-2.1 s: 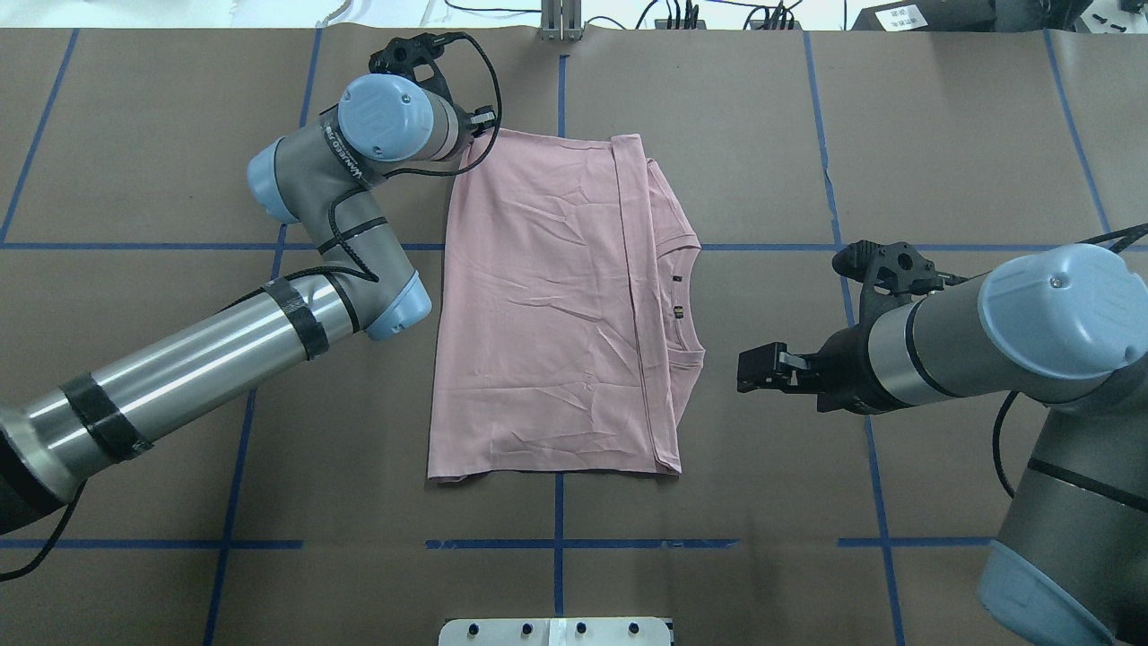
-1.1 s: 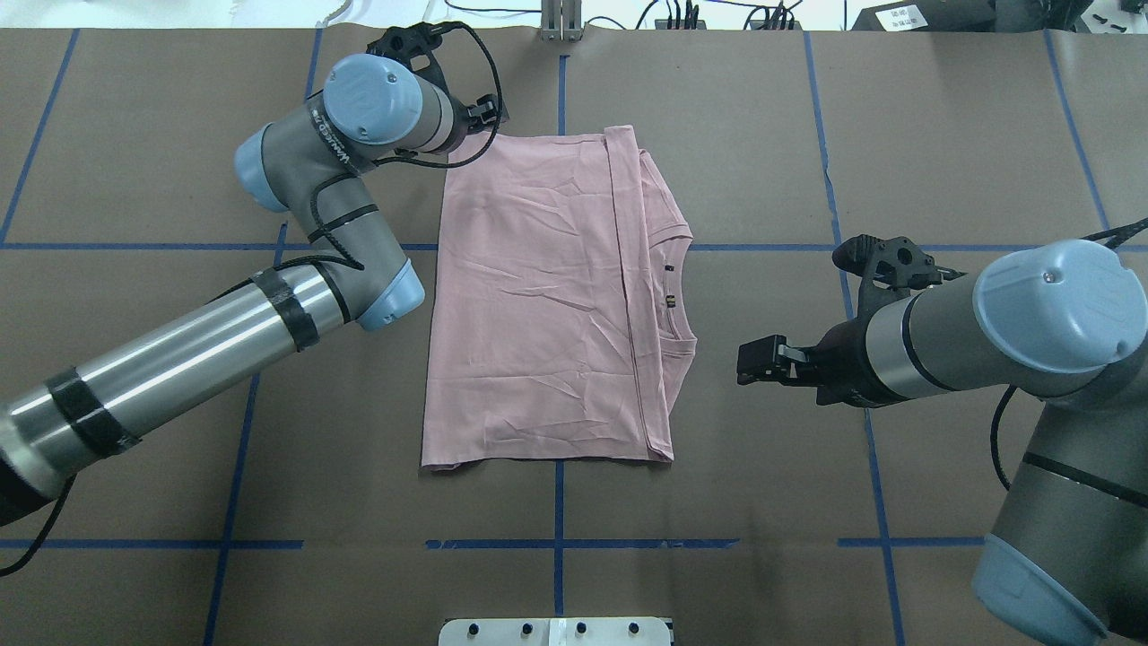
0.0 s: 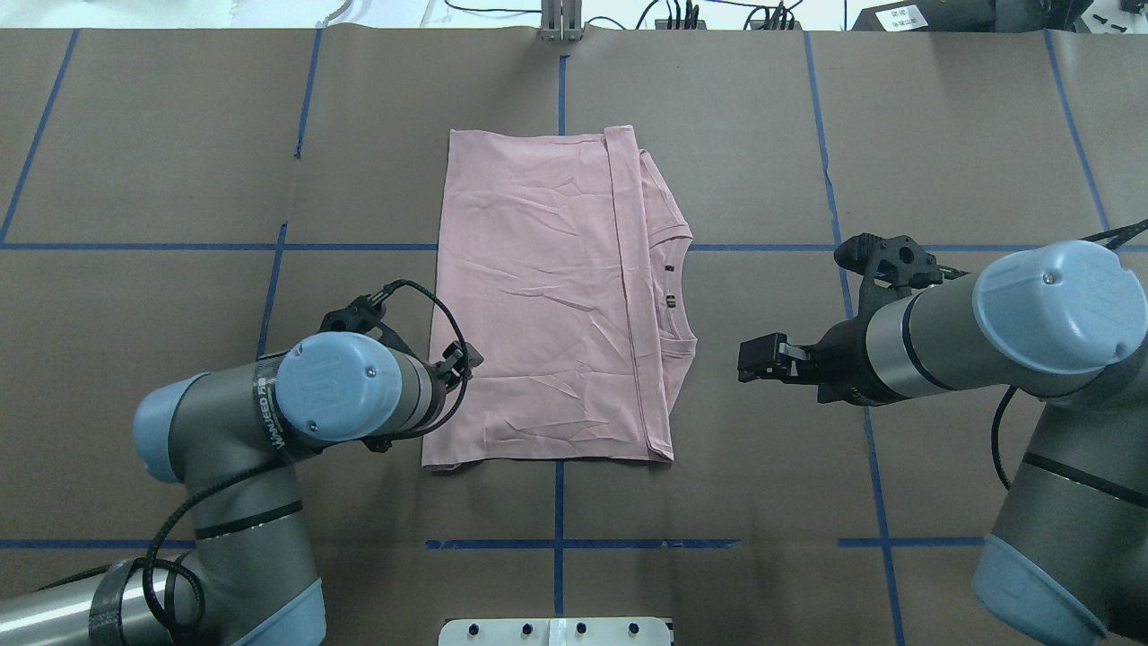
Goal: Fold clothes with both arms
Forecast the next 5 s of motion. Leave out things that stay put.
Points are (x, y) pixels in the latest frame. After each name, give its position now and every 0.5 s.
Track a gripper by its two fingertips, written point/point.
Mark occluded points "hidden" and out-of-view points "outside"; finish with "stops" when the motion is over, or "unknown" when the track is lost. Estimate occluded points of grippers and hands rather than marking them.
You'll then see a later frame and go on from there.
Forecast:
robot's left gripper: (413, 421)/(465, 374) (410, 484)/(462, 435) (412, 488)/(460, 443) (432, 468)/(448, 452) (441, 443)/(442, 442) stops
robot's right gripper: (743, 374)/(815, 392) (743, 374)/(815, 392) (743, 373)/(815, 392) (744, 372)/(816, 391) (744, 373)/(816, 392) (708, 374)/(776, 402) (646, 386)/(708, 418) (630, 402)/(690, 432) (628, 404)/(687, 434) (635, 409)/(677, 429) (650, 418)/(654, 419)

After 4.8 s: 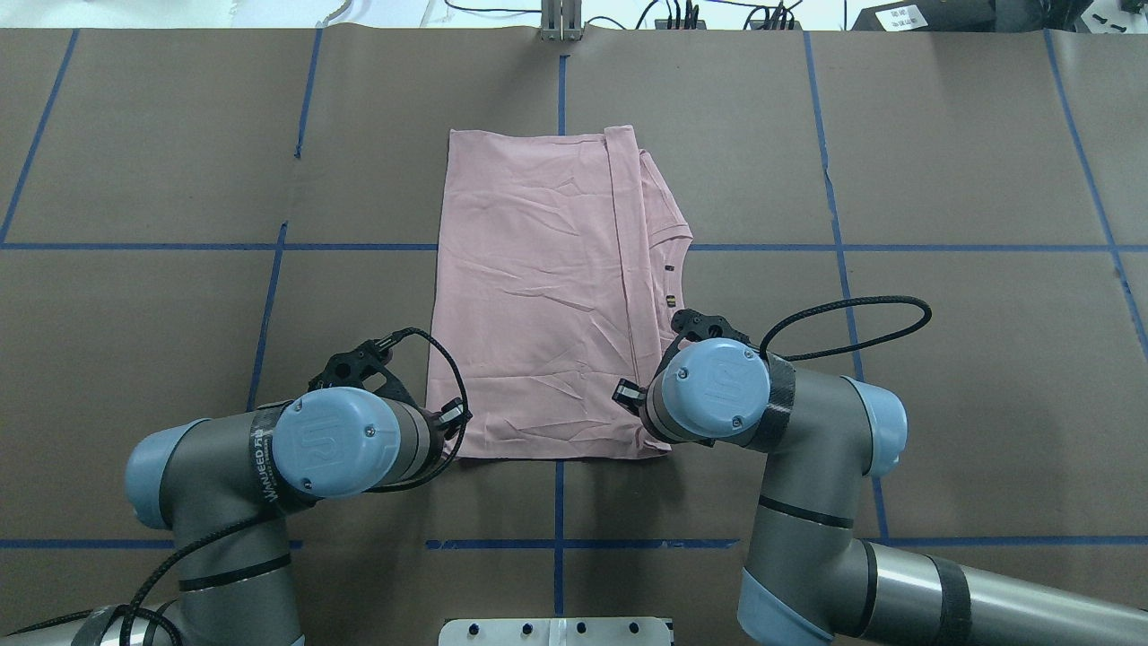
pink shirt: (554, 296) (554, 296) (556, 314) (558, 334) (561, 342) (564, 333) (567, 324) (571, 308) (576, 281) (581, 233) (583, 232)
robot's left gripper: (439, 441)/(440, 440) (441, 442)/(442, 441) (441, 443)/(442, 442) (454, 476)/(455, 475) (449, 523)/(451, 522) (442, 511)/(443, 510) (440, 423)/(442, 423) (444, 379)/(445, 378) (451, 234)/(453, 233) (372, 148)/(411, 125) (357, 146)/(412, 117)
robot's right gripper: (650, 417)/(658, 422) (645, 413)/(648, 415) (648, 408)/(651, 409) (662, 422)/(665, 423) (665, 473)/(668, 475) (664, 448)/(668, 450) (670, 383)/(673, 384) (658, 339)/(661, 341) (631, 212)/(634, 213) (650, 127)/(676, 141) (684, 69)/(740, 95)

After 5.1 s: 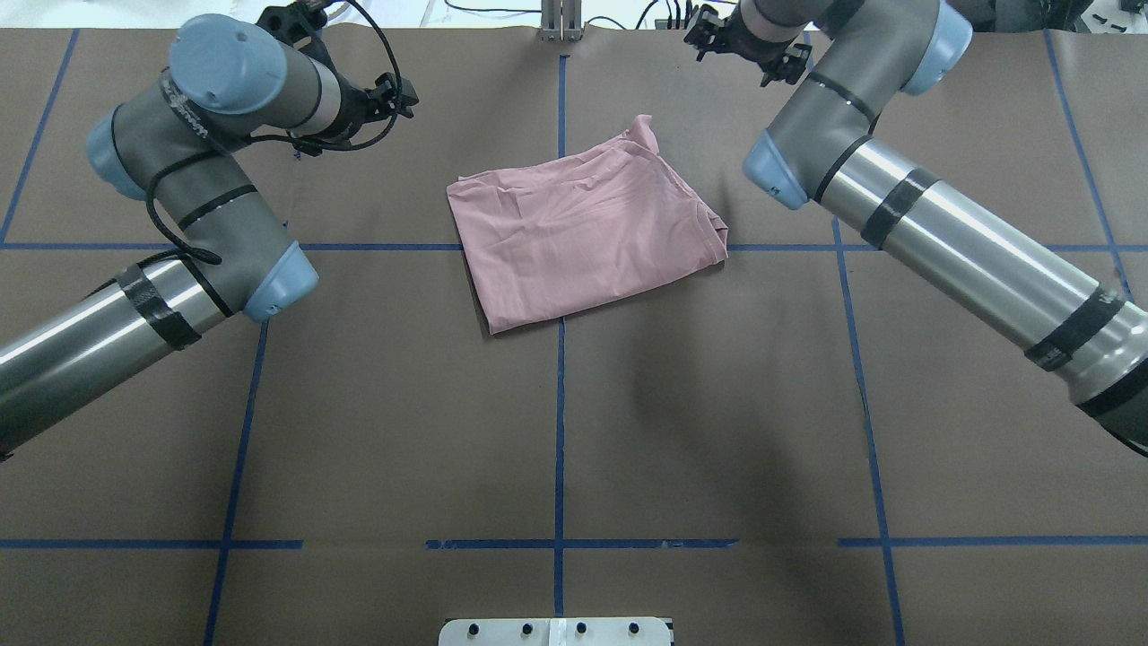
robot's left gripper: (346, 139)/(402, 111) (164, 77)/(229, 65) outside outside outside outside outside outside outside outside outside
robot's right gripper: (709, 56)/(768, 78) (916, 47)/(982, 52) (1129, 118)/outside outside outside outside outside outside outside outside outside

